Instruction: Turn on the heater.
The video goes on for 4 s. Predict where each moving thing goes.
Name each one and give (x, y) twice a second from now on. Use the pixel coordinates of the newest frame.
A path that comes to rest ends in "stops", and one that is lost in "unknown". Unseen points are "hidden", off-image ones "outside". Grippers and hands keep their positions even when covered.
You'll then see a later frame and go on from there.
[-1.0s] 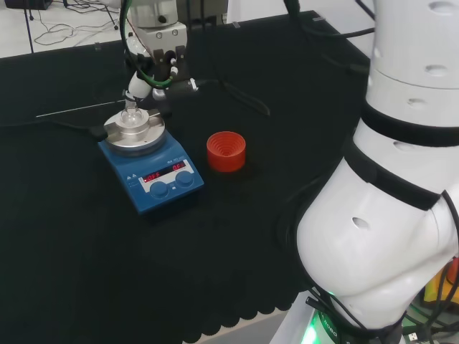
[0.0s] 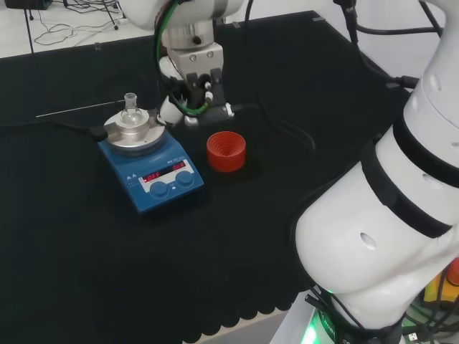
robot's hand: (164, 106) (192, 142) (201, 157) (200, 170) (192, 181) (187, 188) stops

